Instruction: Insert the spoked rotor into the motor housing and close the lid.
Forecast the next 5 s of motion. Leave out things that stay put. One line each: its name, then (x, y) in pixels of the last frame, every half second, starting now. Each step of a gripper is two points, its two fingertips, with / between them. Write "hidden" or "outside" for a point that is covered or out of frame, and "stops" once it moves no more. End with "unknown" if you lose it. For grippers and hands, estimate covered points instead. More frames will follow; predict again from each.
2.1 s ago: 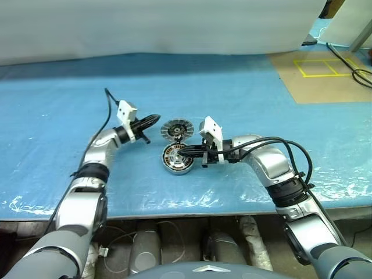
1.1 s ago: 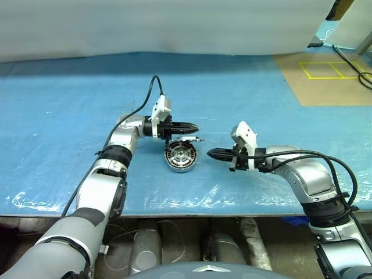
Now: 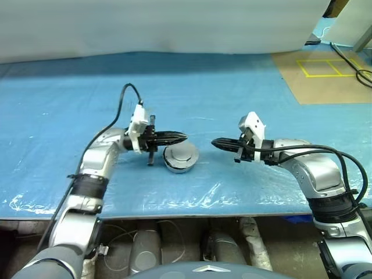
round metal motor housing: (181, 157) (179, 157) (178, 157) (177, 157) (176, 156) (174, 153) (173, 153) (173, 153) (173, 152) (174, 152) (176, 151)
round silver motor lid: (182, 154) (181, 153) (179, 154) (179, 154) (175, 153) (175, 149) (174, 150) (171, 149) (174, 149) (175, 149) (177, 148)
left gripper: (187, 135)/(188, 137) (148, 153)/(149, 155) (148, 160)/(149, 162) (149, 160)/(151, 162) (151, 158)/(152, 159) (152, 159)/(153, 160) (152, 157)/(153, 159) (152, 158)/(153, 160) (152, 158)/(153, 160) (153, 156)/(154, 158) (155, 155)/(156, 156)
right gripper: (212, 141)/(211, 143) (194, 138)/(188, 152) (186, 140)/(181, 158) (180, 142)/(176, 162) (176, 141)/(171, 158) (177, 138)/(172, 155) (176, 138)/(171, 155) (172, 138)/(167, 156) (173, 138)/(170, 157) (175, 138)/(170, 156) (177, 138)/(171, 154)

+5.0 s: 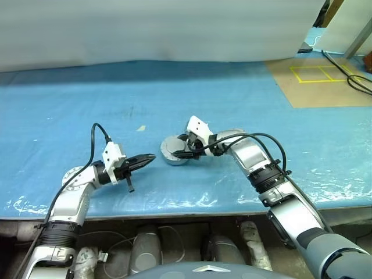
round metal motor housing: (176, 151) (177, 148) (178, 145) (183, 155) (182, 155) (183, 155) (183, 155) (181, 154) stops
left gripper: (155, 155)/(156, 156) (156, 155)/(157, 156) (157, 154)/(158, 156) (166, 148)/(167, 150) (171, 151)/(172, 153) (171, 150)/(172, 152) (171, 149)/(172, 151) (170, 148)/(171, 150) stops
right gripper: (177, 138)/(171, 154) (179, 135)/(172, 151) (180, 133)/(173, 148) (182, 140)/(178, 159) (181, 140)/(177, 159) (182, 140)/(177, 159) (182, 139)/(176, 161) (192, 131)/(183, 146) (188, 145)/(186, 146) (189, 155)/(186, 151) (189, 157)/(187, 153)

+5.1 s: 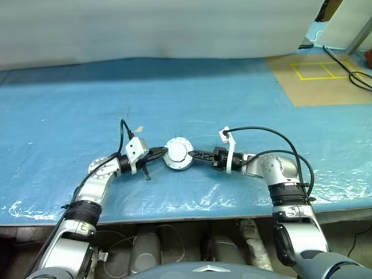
round metal motor housing: (179, 155) (174, 151) (167, 148) (160, 115) (160, 112) (158, 113) (158, 113) (159, 111) (160, 109) (151, 104) (122, 94)
round silver motor lid: (178, 153) (173, 148) (167, 145) (160, 112) (159, 110) (158, 110) (157, 111) (159, 109) (159, 107) (150, 102) (121, 92)
left gripper: (167, 148)/(169, 150) (162, 139)/(163, 141) (137, 120)/(138, 121) (120, 107)/(123, 112) (134, 107)/(138, 118) (148, 106)/(151, 119) (159, 104)/(161, 118) (160, 103)/(161, 114) (161, 101)/(162, 113) (153, 96)/(154, 108) (124, 86)/(126, 98)
right gripper: (189, 157)/(188, 153) (185, 154)/(183, 149) (181, 149)/(178, 143) (176, 118)/(174, 112) (175, 116)/(173, 109) (174, 116)/(172, 110) (173, 116)/(171, 110) (174, 114)/(172, 108) (175, 113)/(171, 104) (178, 113)/(171, 104) (178, 110)/(169, 112)

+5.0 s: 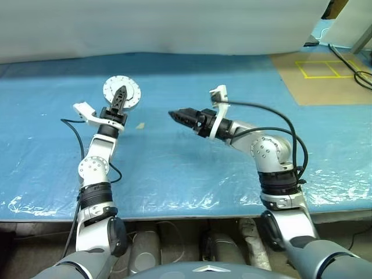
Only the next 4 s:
round metal motor housing: (122, 94) (105, 113) (95, 122) stops
round silver motor lid: (121, 92) (104, 111) (94, 119) (93, 120) stops
left gripper: (124, 86)/(126, 98) (107, 105)/(109, 116) (90, 112)/(92, 123) (79, 98)/(81, 108) (87, 90)/(90, 99) (119, 106)/(128, 117) (151, 123)/(165, 134) (155, 120)/(169, 130) (158, 117)/(173, 127)
right gripper: (178, 110)/(169, 112) (179, 113)/(168, 125) (180, 115)/(168, 127) (182, 117)/(170, 128) (190, 117)/(177, 128) (206, 117)/(192, 127) (223, 116)/(206, 126) (226, 115)/(210, 124) (227, 111)/(210, 119)

